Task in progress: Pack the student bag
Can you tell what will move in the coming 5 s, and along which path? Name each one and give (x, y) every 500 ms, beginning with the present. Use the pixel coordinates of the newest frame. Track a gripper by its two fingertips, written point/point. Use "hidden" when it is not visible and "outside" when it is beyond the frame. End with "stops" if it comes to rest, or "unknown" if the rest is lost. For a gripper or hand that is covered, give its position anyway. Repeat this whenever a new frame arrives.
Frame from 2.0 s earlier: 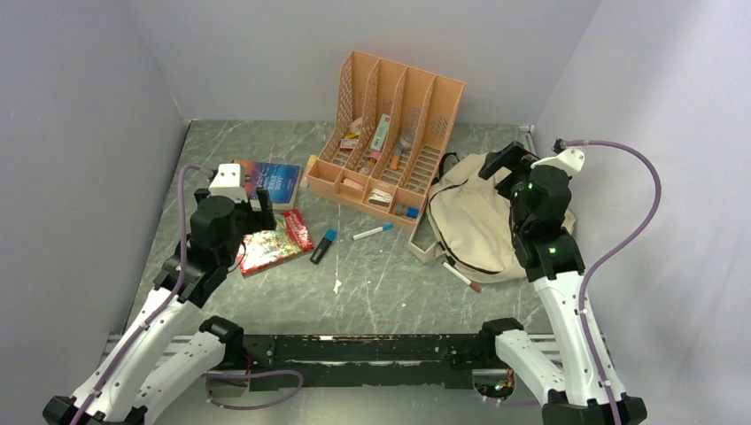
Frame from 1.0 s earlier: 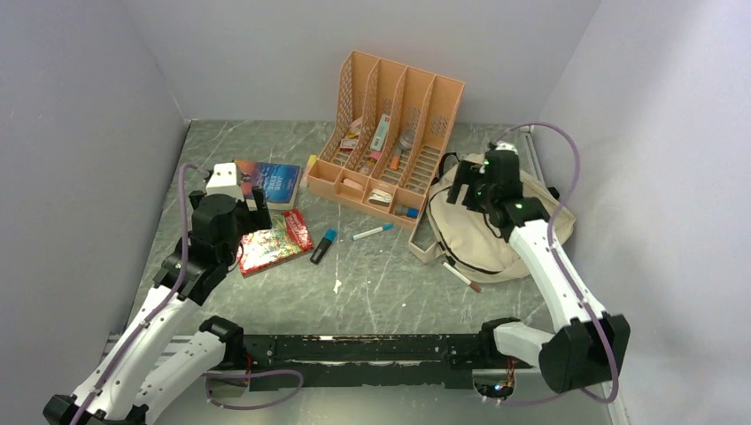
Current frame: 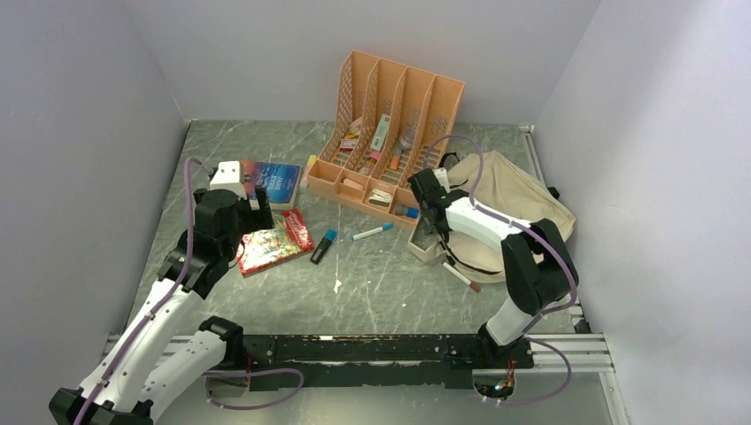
beige backpack: (499, 218) (506, 205) (505, 183) (480, 175) (442, 175) (411, 194) (408, 195) (403, 205) (390, 211) (378, 221) (369, 220)
robot's left gripper: (228, 206)/(265, 204) (229, 207)/(267, 205) (228, 206)/(266, 204) (239, 196)/(275, 197) (287, 159)/(313, 180) (330, 165)/(344, 192) (372, 185)/(385, 213) (376, 194)/(377, 194) (362, 190)/(363, 190) (345, 198)/(346, 199) (336, 193)/(337, 194)
robot's right gripper: (438, 228)/(453, 225) (457, 210)/(457, 210) (498, 155)/(498, 155) (509, 112)/(509, 113) (465, 117)/(465, 118) (429, 139)/(429, 139) (420, 138)/(420, 138) (427, 147)/(435, 150) (462, 172)/(483, 181) (455, 190)/(481, 196) (439, 200)/(455, 200)

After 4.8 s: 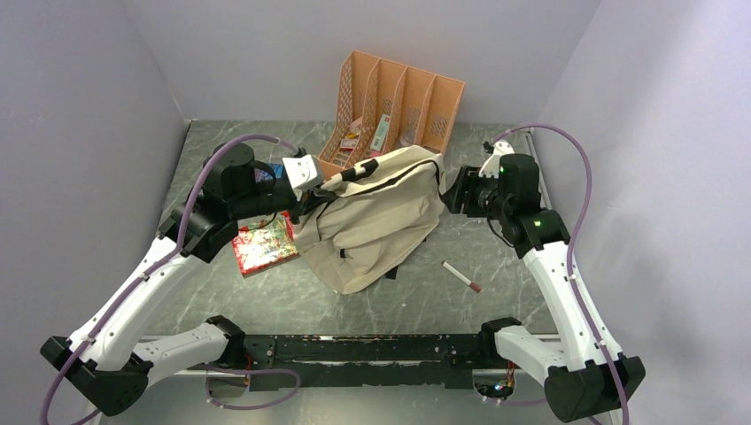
beige backpack: (370, 220) (368, 222) (368, 222) (371, 221) (377, 221) (387, 223) (396, 223) (379, 224) (365, 225) stops
robot's right gripper: (443, 197)/(461, 197) (437, 202)/(449, 202) (439, 202)/(442, 202) (444, 198)/(444, 198) (445, 186)/(445, 186) (445, 174)/(445, 174) (443, 168)/(443, 168) (438, 172)/(438, 170) (460, 185)/(481, 182) (447, 222)/(468, 221) (440, 234)/(462, 217)

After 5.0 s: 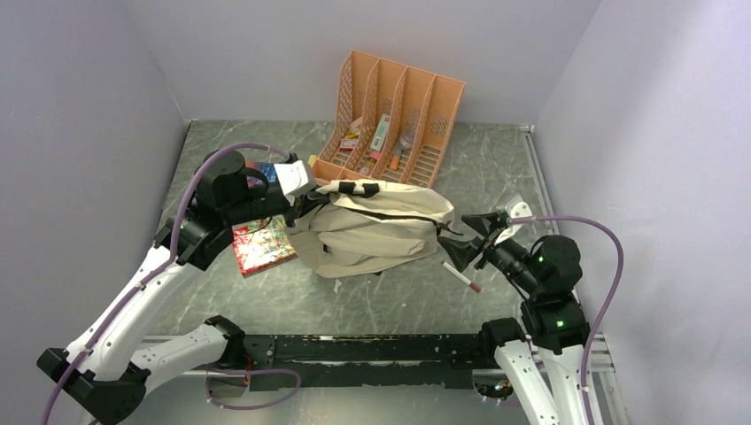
beige backpack: (365, 227) (371, 231) (375, 233) (378, 232) (379, 229) (380, 230) (380, 230) (381, 228) (382, 227) stops
robot's left gripper: (331, 193)/(332, 194) (336, 198)/(336, 199) (335, 185)/(337, 191) (316, 132)/(340, 171) (387, 150)/(394, 198) (436, 175)/(439, 214) (447, 189)/(449, 220) (450, 205)/(450, 212) (438, 196)/(439, 196) (401, 170)/(401, 171) (355, 165)/(356, 165)
robot's right gripper: (439, 235)/(461, 216) (429, 240)/(446, 213) (426, 234)/(426, 233) (425, 208)/(426, 208) (419, 208)/(420, 208) (420, 213)/(420, 213) (422, 212)/(422, 212) (423, 213)/(424, 213) (427, 208)/(427, 207) (437, 204)/(438, 204) (447, 205)/(447, 204)

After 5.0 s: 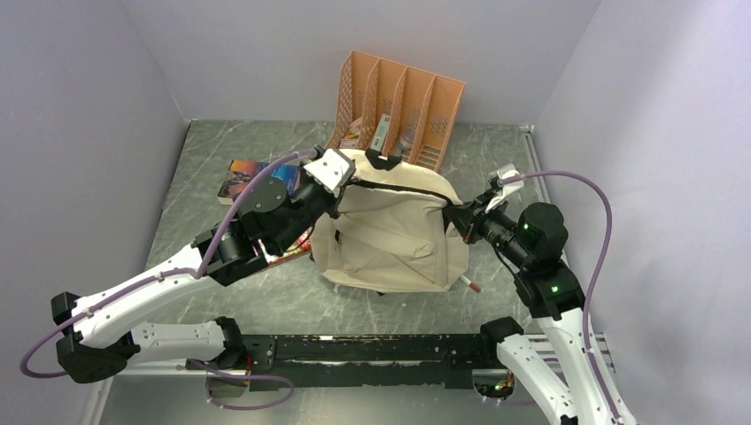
robot's left gripper: (353, 165)/(354, 166) (320, 169)/(320, 169) (310, 180)/(311, 180) (319, 187)/(319, 188) (320, 194)/(321, 194) (322, 194)/(322, 194) (323, 195)/(323, 195) (323, 196)/(324, 196) (323, 196)/(323, 196) (315, 195)/(316, 195) (313, 195)/(313, 195)
robot's right gripper: (447, 205)/(448, 205) (452, 205)/(452, 205) (452, 209)/(453, 209) (456, 210)/(472, 196) (432, 196)/(449, 173) (366, 210)/(377, 181) (341, 225)/(350, 192) (346, 225)/(354, 191) (348, 213)/(351, 198) (348, 200)/(349, 200) (353, 192)/(353, 192)

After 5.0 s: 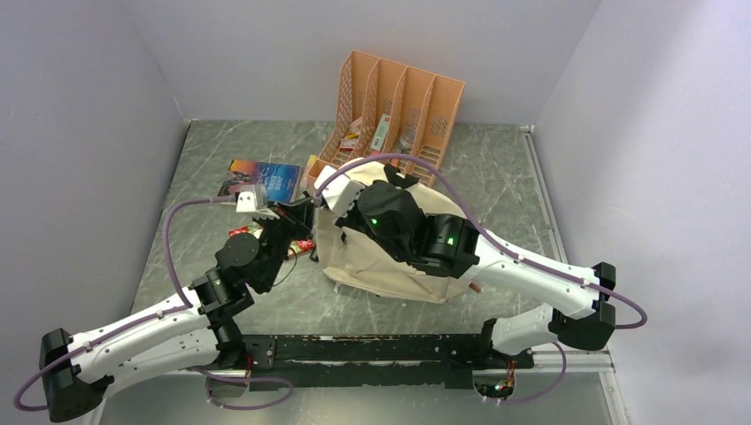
beige backpack: (393, 234) (393, 232) (393, 232) (393, 238) (379, 222) (366, 182) (330, 182) (329, 206) (342, 223) stops
robot's left gripper: (312, 195)/(313, 195) (317, 202)/(317, 202) (317, 207)/(318, 207) (319, 208)/(320, 208) (296, 217)/(316, 215) (252, 199)/(283, 194) (227, 189)/(262, 186) (263, 189)/(301, 193) (319, 200)/(353, 213) (378, 207)/(414, 219) (391, 217)/(422, 227)
robot's right gripper: (353, 191)/(353, 191) (357, 186)/(357, 186) (356, 187)/(356, 187) (356, 189)/(356, 189) (371, 167)/(372, 167) (378, 112)/(379, 112) (315, 107)/(315, 107) (373, 159)/(380, 161) (402, 165)/(422, 169) (452, 207)/(470, 217) (451, 218)/(468, 228)

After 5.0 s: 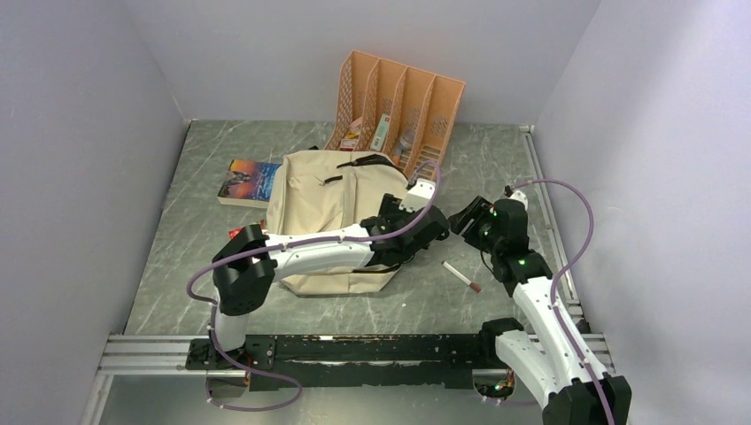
beige backpack: (340, 223) (339, 223) (341, 223) (341, 220) (338, 213) (347, 209) (354, 224) (354, 227) stops
robot's left gripper: (391, 218)/(420, 227) (394, 219)/(395, 219) (351, 202)/(352, 202) (327, 205)/(328, 205) (294, 190)/(295, 190) (282, 213)/(282, 213) (288, 231)/(297, 230) (288, 240)/(307, 238) (286, 235)/(308, 232) (260, 216)/(288, 210) (226, 215)/(249, 197)
robot's right gripper: (451, 218)/(468, 228) (443, 219)/(458, 227) (403, 225)/(421, 230) (389, 226)/(407, 231) (401, 209)/(402, 209) (421, 208)/(422, 208) (427, 221)/(427, 221) (428, 215)/(442, 217) (423, 198)/(441, 197) (412, 195)/(432, 196) (392, 189)/(415, 188)

